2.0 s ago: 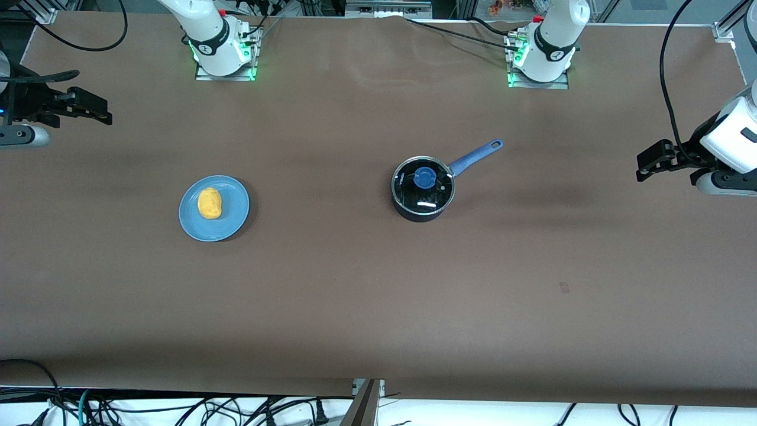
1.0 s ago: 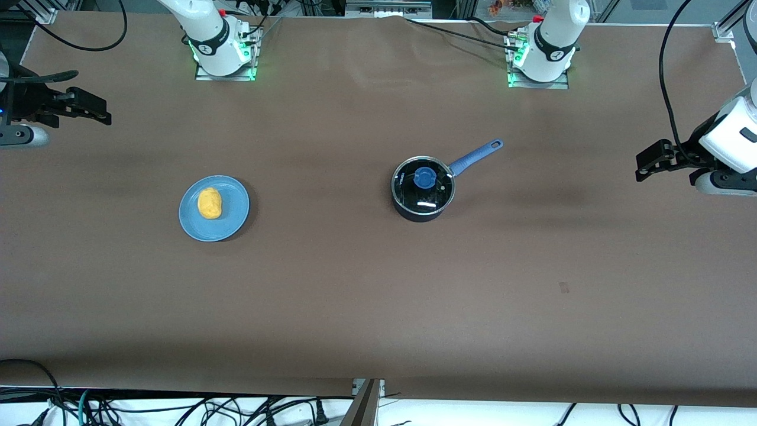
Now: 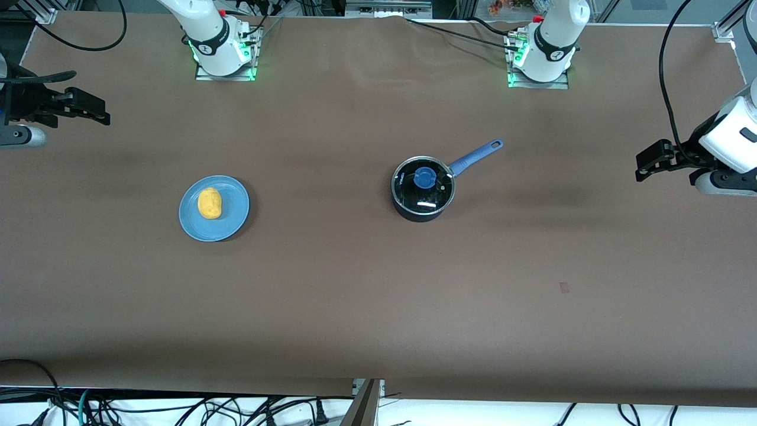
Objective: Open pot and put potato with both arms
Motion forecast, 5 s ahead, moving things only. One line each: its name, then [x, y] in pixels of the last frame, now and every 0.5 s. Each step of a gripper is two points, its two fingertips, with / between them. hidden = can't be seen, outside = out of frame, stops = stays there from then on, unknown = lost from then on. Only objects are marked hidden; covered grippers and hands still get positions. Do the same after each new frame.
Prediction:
robot's left gripper: [639, 177]/[688, 179] [636, 177]/[686, 179] [605, 181]/[652, 187] [585, 200]/[627, 205] [566, 200]/[606, 202] [497, 177]/[536, 176] [435, 181]/[470, 178] [422, 182]/[455, 178] [410, 179]/[443, 175] [409, 181]/[440, 178] [411, 181]/[436, 179]
robot's right gripper: [59, 123]/[106, 120] [58, 123]/[106, 121] [58, 127]/[105, 125] [60, 131]/[107, 128] [59, 131]/[107, 129] [59, 131]/[107, 129] [58, 136]/[106, 134] [64, 142]/[112, 139] [84, 154]/[131, 148] [105, 169]/[148, 164] [120, 182]/[161, 177]

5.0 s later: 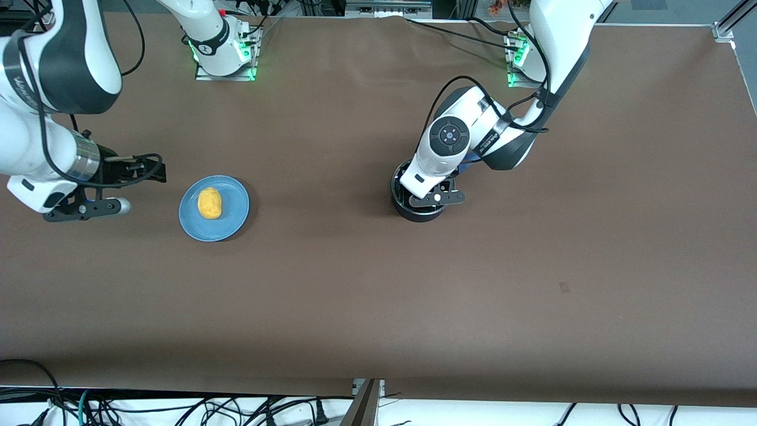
yellow potato: [209, 204] [209, 204] [209, 204] [209, 204] [213, 205] [227, 209] [261, 209] [331, 200] [402, 192] [425, 191] [429, 194]
glass lid with blue knob: [422, 185] [422, 185] [431, 187] [474, 197] [518, 204] [564, 202] [593, 203] [591, 213] [589, 223] stops
robot's left gripper: [412, 181]/[436, 179] [416, 181]/[431, 180] [418, 184]/[433, 182] [454, 195]/[470, 195] [520, 198]/[538, 200] [581, 189]/[597, 192] [590, 201]/[605, 206] [588, 220]/[602, 224] [584, 218]/[614, 227] [594, 219]/[626, 229] [615, 208]/[656, 221]
robot's right gripper: [121, 184]/[162, 178] [149, 201]/[186, 197] [176, 203]/[208, 199] [189, 207]/[219, 203] [199, 208]/[220, 205] [200, 215]/[219, 211] [264, 208]/[287, 205] [382, 188]/[403, 188] [406, 189]/[426, 189] [410, 192]/[430, 192] [406, 192]/[435, 192]

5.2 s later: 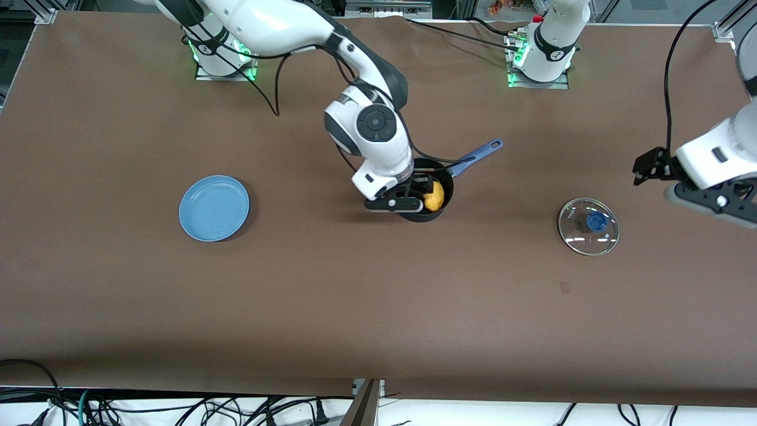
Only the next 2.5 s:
robot's left gripper: [637, 183]/[685, 199] [608, 161]/[658, 173] [604, 150]/[653, 155] [607, 146]/[656, 149] [621, 152]/[672, 153] [626, 158]/[676, 157]
robot's right gripper: [389, 195]/[422, 195] [318, 200]/[357, 197] [194, 199]/[238, 192] [78, 174]/[126, 168] [48, 146]/[102, 143] [60, 143]/[111, 142]

